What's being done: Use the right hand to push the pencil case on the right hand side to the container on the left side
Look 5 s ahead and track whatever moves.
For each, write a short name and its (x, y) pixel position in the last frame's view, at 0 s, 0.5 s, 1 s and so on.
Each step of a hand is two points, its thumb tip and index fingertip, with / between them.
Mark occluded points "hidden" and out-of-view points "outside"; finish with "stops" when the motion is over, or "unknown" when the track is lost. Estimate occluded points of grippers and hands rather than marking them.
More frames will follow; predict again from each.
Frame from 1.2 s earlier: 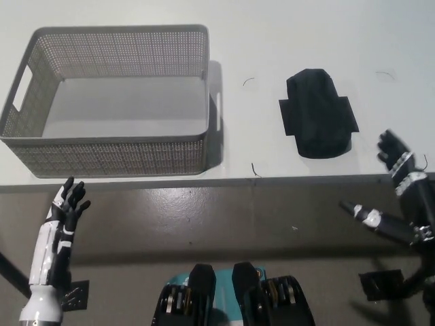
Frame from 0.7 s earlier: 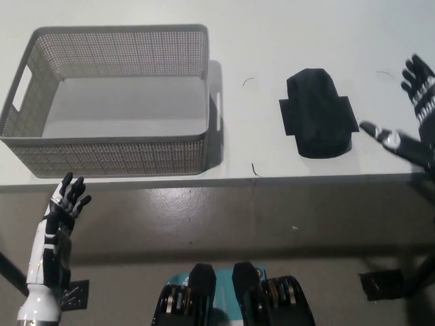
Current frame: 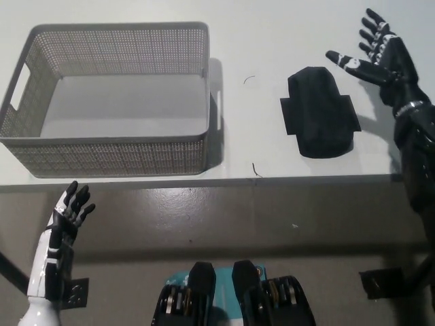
black pencil case: (319, 113) (319, 113) (319, 113) (302, 114) (267, 118) (242, 122) (226, 123) (238, 122) stops
left robot hand: (56, 212)/(75, 181) (54, 218)/(73, 187) (50, 217)/(69, 186) (48, 215)/(67, 184) (47, 212)/(66, 181) (46, 210)/(65, 179) (46, 209)/(65, 177) (46, 208)/(65, 177) (46, 207)/(66, 175) (48, 195)/(68, 164) (61, 183)/(80, 154)
right robot hand: (327, 54)/(368, 10) (319, 73)/(351, 43) (319, 87)/(353, 64) (296, 95)/(330, 72) (257, 99)/(291, 76) (228, 100)/(260, 79) (204, 103)/(235, 81) (211, 101)/(245, 49) (206, 87)/(244, 22) (267, 154)/(316, 86) (311, 205)/(362, 133)

